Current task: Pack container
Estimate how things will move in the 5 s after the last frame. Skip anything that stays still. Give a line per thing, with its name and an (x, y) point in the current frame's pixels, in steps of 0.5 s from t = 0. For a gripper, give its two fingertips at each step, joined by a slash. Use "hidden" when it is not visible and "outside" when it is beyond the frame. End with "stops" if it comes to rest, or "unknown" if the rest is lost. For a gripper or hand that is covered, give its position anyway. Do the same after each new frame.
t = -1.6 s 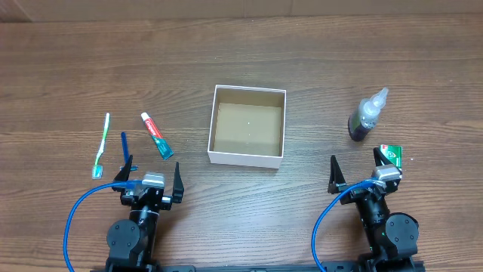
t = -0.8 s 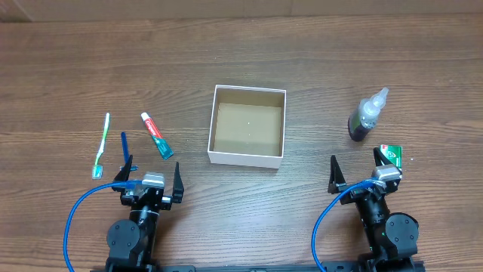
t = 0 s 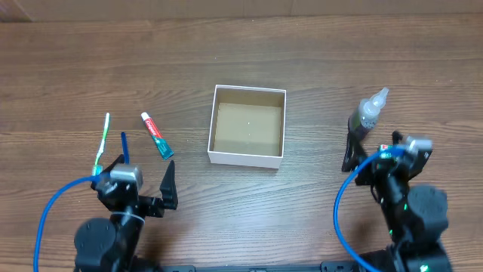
clear pump bottle: (367, 116) (367, 116) (367, 116) (367, 115) (366, 114) (366, 110) (361, 109) (340, 104) hidden hidden (234, 104)
left gripper: (122, 154)/(173, 160) (124, 148)/(174, 153) (125, 141)/(176, 147) (127, 136)/(177, 141) (127, 136)/(177, 141) (127, 136)/(177, 141) (127, 136)/(177, 141) (127, 136)/(177, 141) (127, 137)/(177, 143) stops
right gripper: (350, 133)/(395, 131) (351, 131)/(381, 119) (351, 129)/(366, 106) (353, 127)/(355, 98) (356, 124)/(358, 100) (355, 119)/(359, 95) (354, 118)/(357, 93) (314, 125)/(317, 99) (245, 124)/(255, 102) (229, 120)/(240, 99) (270, 121)/(294, 93)

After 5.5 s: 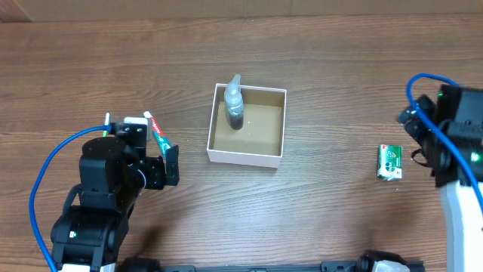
green soap packet: (389, 162) (388, 162) (383, 161) (352, 122) (309, 89) (264, 113) (261, 121) (261, 120) (259, 119) stops
right gripper: (403, 121)/(423, 100) (375, 143)/(405, 151) (373, 153)/(394, 163) (345, 125)/(357, 117) (302, 100)/(306, 76) (258, 116)/(260, 95) (269, 112)/(270, 88) (283, 106)/(284, 83) (277, 106)/(278, 86) (306, 112)/(311, 87) (348, 140)/(358, 109)

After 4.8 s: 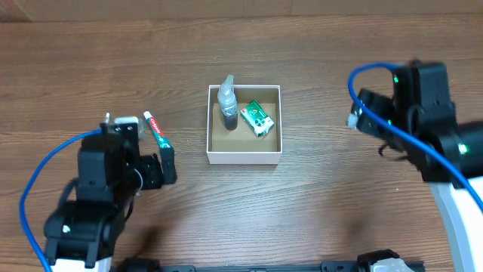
toothpaste tube: (158, 135) (158, 135) (158, 135) (158, 135) (176, 136) (206, 137) (235, 138) stops
left gripper: (118, 147)/(168, 148) (131, 143)/(172, 127) (138, 144)/(172, 124) (146, 139)/(164, 129) (143, 134)/(161, 128) (131, 131)/(161, 124) (119, 127)/(161, 119) (106, 154)/(140, 138) (107, 155)/(140, 139) (162, 135)/(184, 125) (217, 115)/(228, 111)
right gripper: (351, 125)/(362, 94) (344, 164)/(352, 133) (341, 179)/(348, 149) stops

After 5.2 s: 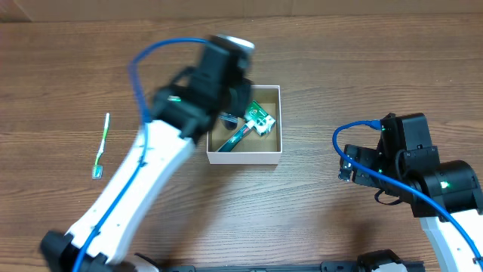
green and white toothbrush: (101, 147) hidden (101, 147) (101, 147) (103, 146) (129, 103) (244, 122) (254, 136) stops
left gripper: (235, 108)/(242, 106) (191, 110)/(219, 103) (88, 147)/(112, 135) (91, 148)/(110, 143) (99, 145)/(107, 141) (125, 102)/(132, 99) (241, 121)/(248, 125) (180, 104)/(220, 100) (157, 131)/(201, 129) (137, 162)/(184, 163) (118, 193)/(166, 196)
right gripper: (341, 179)/(348, 148) (341, 179)/(348, 148) (340, 180)/(347, 149) (340, 180)/(347, 149) (340, 180)/(347, 149) (340, 180)/(347, 149) (340, 180)/(347, 149) (339, 135)/(345, 107) (343, 146)/(361, 127) (348, 161)/(377, 153) (352, 177)/(394, 178)

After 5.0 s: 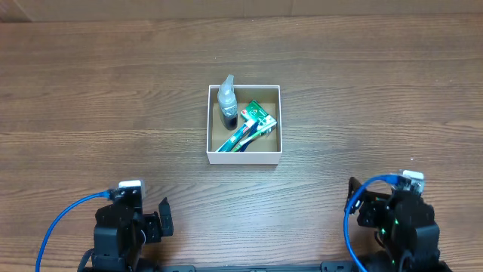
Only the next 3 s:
left gripper: (116, 195)/(165, 198) (116, 195)/(165, 198) (116, 194)/(165, 197) (120, 185)/(168, 187) (137, 156)/(182, 162) stops
right gripper: (352, 178)/(395, 180) (345, 155)/(389, 153) (334, 154)/(378, 148) stops

